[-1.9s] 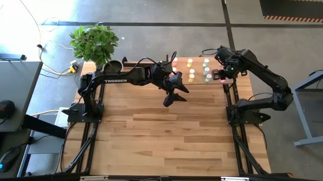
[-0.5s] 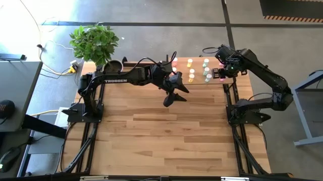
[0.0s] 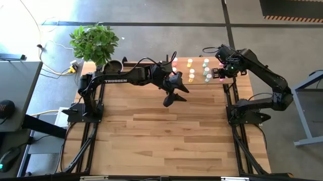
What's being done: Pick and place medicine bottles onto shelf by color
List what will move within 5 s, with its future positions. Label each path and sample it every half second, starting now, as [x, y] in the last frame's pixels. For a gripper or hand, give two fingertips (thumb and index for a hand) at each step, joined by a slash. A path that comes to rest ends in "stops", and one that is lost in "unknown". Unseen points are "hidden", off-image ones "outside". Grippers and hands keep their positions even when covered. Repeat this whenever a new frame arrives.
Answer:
robot's right gripper: [222, 77]/[226, 77] [222, 77]/[226, 76] [222, 75]/[228, 74] [220, 69]/[226, 68] [222, 67]/[228, 67] [221, 70]/[227, 69] [220, 70]/[226, 69] [220, 71]/[225, 71] [222, 70]/[226, 70] stops

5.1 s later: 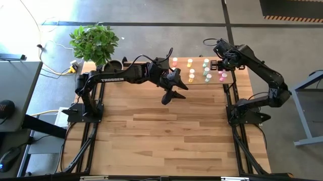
robot's left gripper: [188, 90]/[185, 98] [188, 90]/[185, 98] [188, 90]/[185, 98] [187, 89]/[185, 97] [184, 87]/[181, 95] [177, 88]/[174, 97] [166, 95]/[165, 103] [145, 95]/[144, 103] [132, 98]/[131, 105] [132, 102]/[131, 109] [132, 102]/[131, 109]
robot's right gripper: [221, 69]/[226, 69] [221, 69]/[226, 69] [221, 68]/[226, 68] [221, 68]/[226, 68] [222, 64]/[227, 64] [218, 64]/[223, 63] [203, 69]/[206, 67] [193, 82]/[196, 79] [198, 78]/[200, 75] [200, 86]/[201, 82] [203, 97]/[203, 94]

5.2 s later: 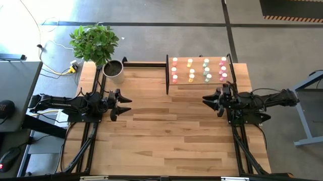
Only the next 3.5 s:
human hand: outside outside outside outside [0, 164]/[8, 162] [0, 154]/[9, 149] stops
robot's right gripper: [202, 100]/[202, 97] [202, 106]/[202, 103] stops

